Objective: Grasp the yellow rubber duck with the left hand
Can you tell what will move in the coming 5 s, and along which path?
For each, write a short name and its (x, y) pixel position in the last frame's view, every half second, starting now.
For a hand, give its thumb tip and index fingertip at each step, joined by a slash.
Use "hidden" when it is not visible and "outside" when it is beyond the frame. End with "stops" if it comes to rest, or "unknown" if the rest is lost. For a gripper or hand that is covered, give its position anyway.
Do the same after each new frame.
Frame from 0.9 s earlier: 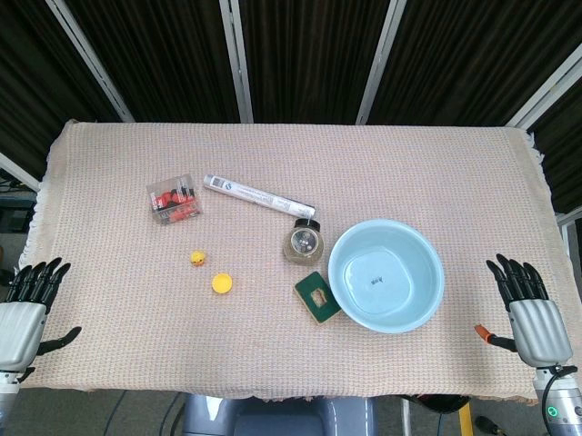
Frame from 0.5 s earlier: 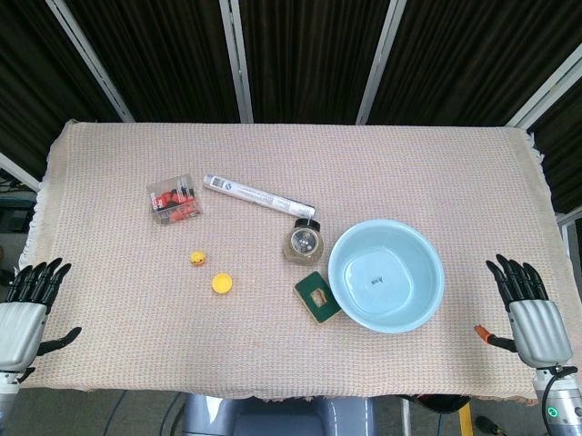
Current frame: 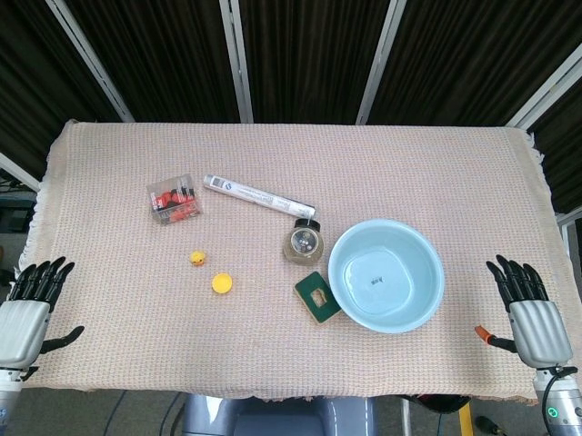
yellow rubber duck: (197, 259) (197, 259) (197, 259) (197, 259) (197, 259) (200, 260) (210, 260) (221, 275) (221, 279) stops
left robot hand: (84, 328)/(74, 263) (105, 292)/(103, 239) (162, 268)/(162, 234) (189, 268)/(187, 248) (195, 269)/(195, 250) (199, 269)/(199, 251) (209, 270)/(210, 252) (219, 284)/(221, 267) (219, 288)/(221, 271) (217, 286)/(220, 266) (216, 283)/(220, 262)

